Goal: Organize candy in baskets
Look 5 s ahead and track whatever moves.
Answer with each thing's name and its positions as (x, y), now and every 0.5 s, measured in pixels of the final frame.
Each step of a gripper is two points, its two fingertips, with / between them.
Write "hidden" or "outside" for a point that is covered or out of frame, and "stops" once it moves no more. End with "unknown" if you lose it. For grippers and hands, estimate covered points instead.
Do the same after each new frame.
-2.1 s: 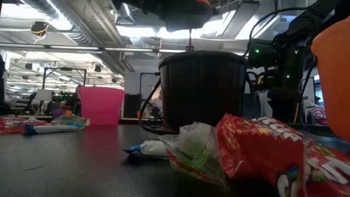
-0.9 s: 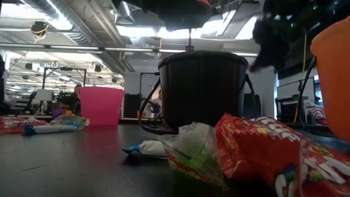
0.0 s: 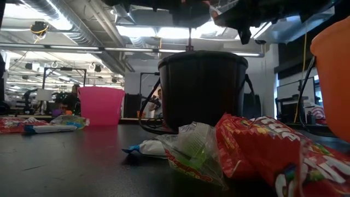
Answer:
reddish candy in clear wrapper: (220, 12) (220, 8) (220, 4) (205, 10) (170, 30) (129, 59) hidden hidden hidden hidden hidden
left gripper: (210, 9)/(207, 21) (213, 8)/(210, 17) (216, 8)/(213, 13) (204, 14)/(203, 16) (170, 31)/(171, 30) (132, 57)/(134, 56) (119, 74)/(123, 72) (123, 60)/(130, 56) (132, 40)/(137, 35) (137, 27)/(141, 23) (141, 14)/(145, 11)
right gripper: (214, 20)/(215, 23) (212, 18)/(213, 22) (210, 17)/(212, 20) (210, 14)/(212, 19) (212, 8)/(215, 20) (214, 7)/(217, 23) (214, 10)/(218, 27) (230, 43)/(238, 56) (243, 76)/(252, 85) (246, 96)/(254, 102) (249, 117)/(255, 119)

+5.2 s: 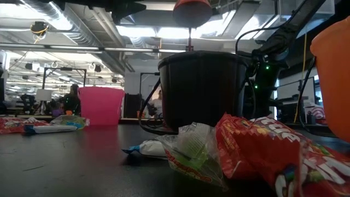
white and blue candy bar: hidden (259, 113) (261, 80) (261, 63) hidden hidden hidden hidden hidden hidden hidden
left gripper: (143, 9)/(146, 7) (143, 10)/(146, 8) (148, 26)/(150, 19) (154, 37)/(157, 31) (156, 32)/(159, 25) (158, 29)/(161, 20) (158, 27)/(161, 18) (159, 27)/(161, 18) (159, 27)/(161, 18) (159, 27)/(161, 18) (158, 30)/(160, 21)
right gripper: (250, 125)/(256, 126) (253, 111)/(257, 112) (249, 78)/(252, 79) (246, 60)/(249, 62) (295, 48)/(299, 50) (338, 40)/(342, 43) (342, 43)/(347, 48) (323, 29)/(333, 38) (281, 41)/(297, 47) (261, 73)/(274, 73) (247, 108)/(266, 111)

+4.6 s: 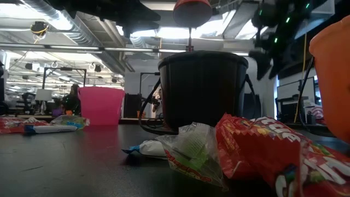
red candy packet: hidden hidden hidden hidden hidden hidden hidden (238, 43) (224, 36) hidden hidden
left gripper: (159, 27)/(161, 18) (158, 30)/(160, 21) (158, 29)/(160, 21) (158, 29)/(160, 21) (157, 31)/(159, 23) (156, 33)/(158, 25) (156, 34)/(158, 25) (156, 35)/(158, 26) (156, 34)/(158, 25) (149, 34)/(151, 24) (111, 60)/(113, 53)
right gripper: (258, 80)/(270, 79) (248, 111)/(266, 114) (249, 124)/(266, 125) (251, 125)/(266, 126) (259, 125)/(268, 126) (265, 126)/(270, 126) (261, 106)/(265, 107) (245, 51)/(247, 54) (227, 35)/(229, 39) (221, 29)/(222, 38) (216, 17)/(218, 26)

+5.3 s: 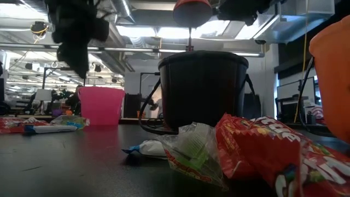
green candy in clear wrapper: (71, 121) (71, 121) (72, 122) (83, 120) (110, 92) (129, 56) (118, 64) (110, 78) hidden hidden hidden
left gripper: (84, 79)/(86, 76) (65, 109)/(68, 107) (68, 122)/(72, 119) (82, 120)/(84, 119) (109, 91)/(111, 90) (129, 56)/(131, 54) (117, 65)/(119, 63) (108, 80)/(113, 79) (101, 61)/(115, 60) (78, 28)/(98, 25) (25, 72)/(29, 69)
right gripper: (212, 9)/(217, 16) (206, 3)/(209, 13) stops

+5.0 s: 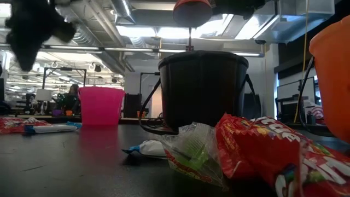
teal candy in clear wrapper: hidden hidden (22, 120) (46, 102) (86, 72) (112, 59) (116, 65) hidden hidden hidden hidden
left gripper: (25, 72)/(29, 69) (10, 121)/(17, 118) (12, 122)/(17, 120) (38, 104)/(42, 103) (81, 73)/(84, 72) (110, 58)/(112, 57) (112, 65)/(116, 63) (100, 61)/(104, 60) (76, 50)/(80, 49) (56, 67)/(61, 65) (39, 107)/(46, 106)

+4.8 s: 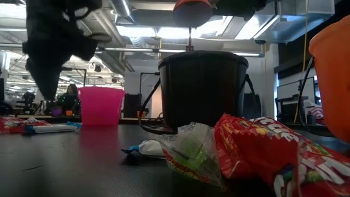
red candy packet: (20, 125) (20, 125) (56, 88) (92, 51) (129, 14) (165, 16) (196, 21) hidden hidden hidden hidden
white and blue candy bar: (51, 129) (51, 129) (55, 130) (60, 130) (65, 130) stops
left gripper: (47, 101)/(54, 100) (27, 116)/(34, 114) (58, 81)/(64, 79) (89, 45)/(94, 44) (120, 10)/(124, 8) (157, 17)/(160, 14) (188, 25)/(190, 21) (183, 32)/(190, 25) (128, 20)/(133, 15) (78, 71)/(82, 67) (59, 95)/(63, 93)

